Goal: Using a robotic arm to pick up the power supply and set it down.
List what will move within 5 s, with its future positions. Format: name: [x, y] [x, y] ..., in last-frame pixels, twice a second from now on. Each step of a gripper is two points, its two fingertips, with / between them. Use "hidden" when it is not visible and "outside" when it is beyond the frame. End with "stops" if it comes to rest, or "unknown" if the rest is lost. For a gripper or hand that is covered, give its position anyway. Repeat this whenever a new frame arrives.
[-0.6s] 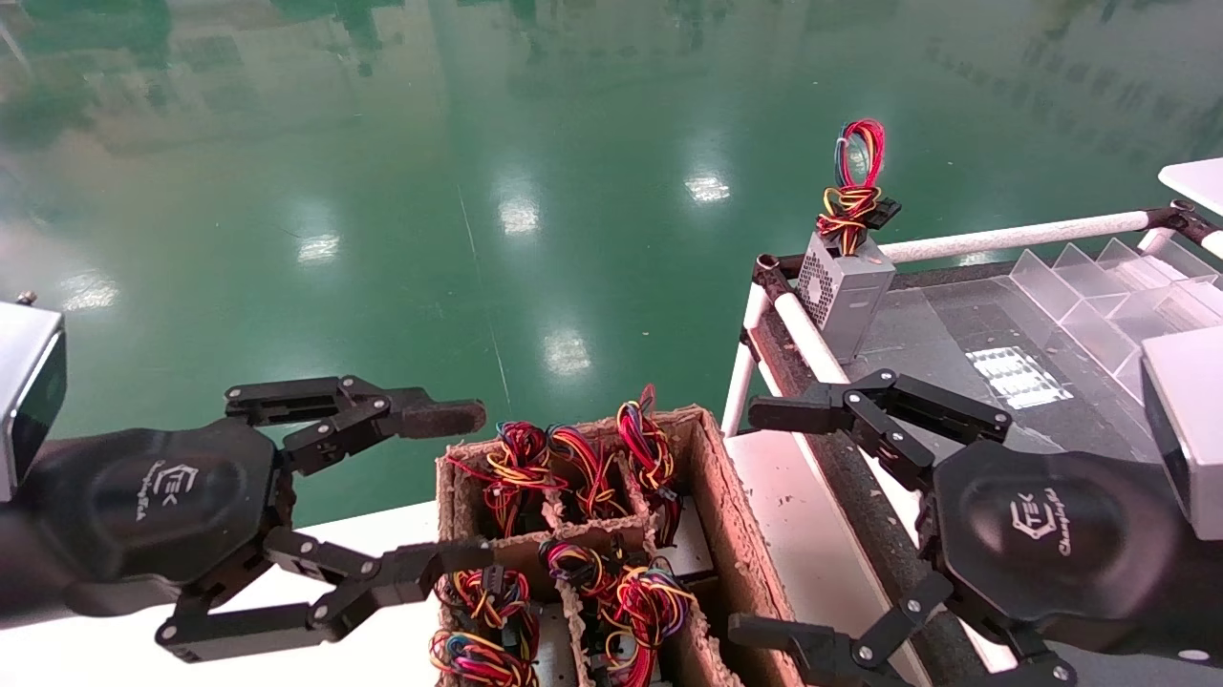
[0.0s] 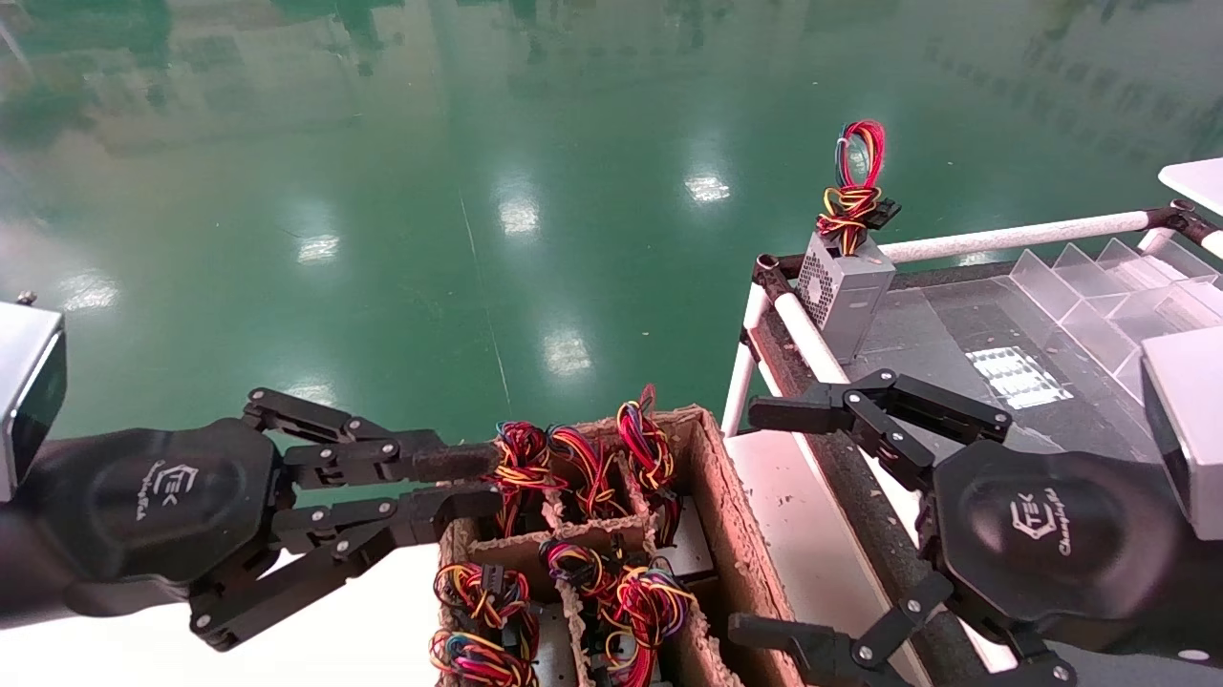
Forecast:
gray power supply with colored cables: [667, 521] [667, 521] [667, 521] [667, 521] [667, 521] [667, 521] [667, 520] [669, 519] [680, 453] [744, 345] [882, 276]
robot's left gripper: [499, 507]/[498, 450] [501, 484]/[501, 471] [501, 489]/[501, 467] [496, 521]/[494, 438] [477, 567]/[476, 405] [464, 588]/[464, 392] stops
robot's right gripper: [737, 623]/[748, 453] [737, 623]/[748, 453] [732, 575]/[753, 436] [673, 485]/[712, 408] [635, 469]/[675, 407] [626, 461]/[657, 416] [638, 454]/[652, 435] [648, 438]/[652, 432] [669, 350]/[673, 345] [787, 173]/[791, 170] [948, 104]/[953, 102]

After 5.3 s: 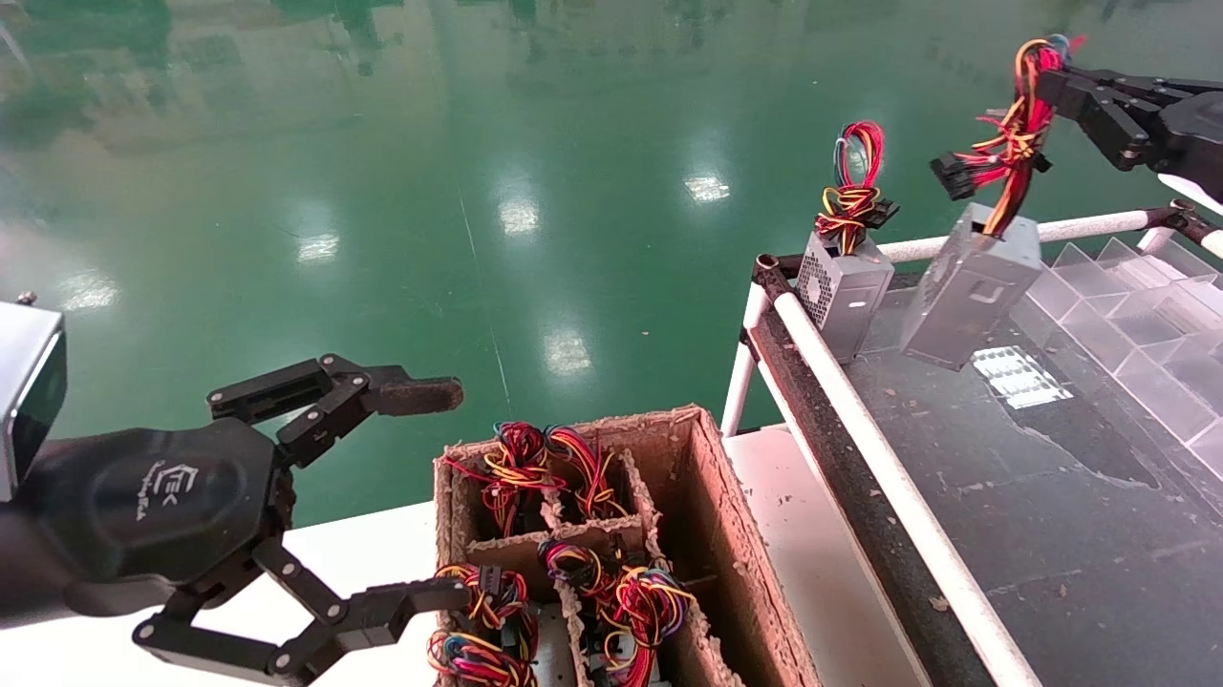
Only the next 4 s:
gray power supply with colored cables: [980, 256] [943, 257] [906, 258] [894, 267] stops
robot's right gripper: [1004, 106]/[1009, 104] [977, 123]/[982, 122] [926, 121]/[931, 119] [906, 135]/[911, 134] [908, 131]/[919, 127] [914, 91]/[948, 81] [899, 100]/[954, 74] [858, 163]/[914, 113] [794, 312]/[836, 224]

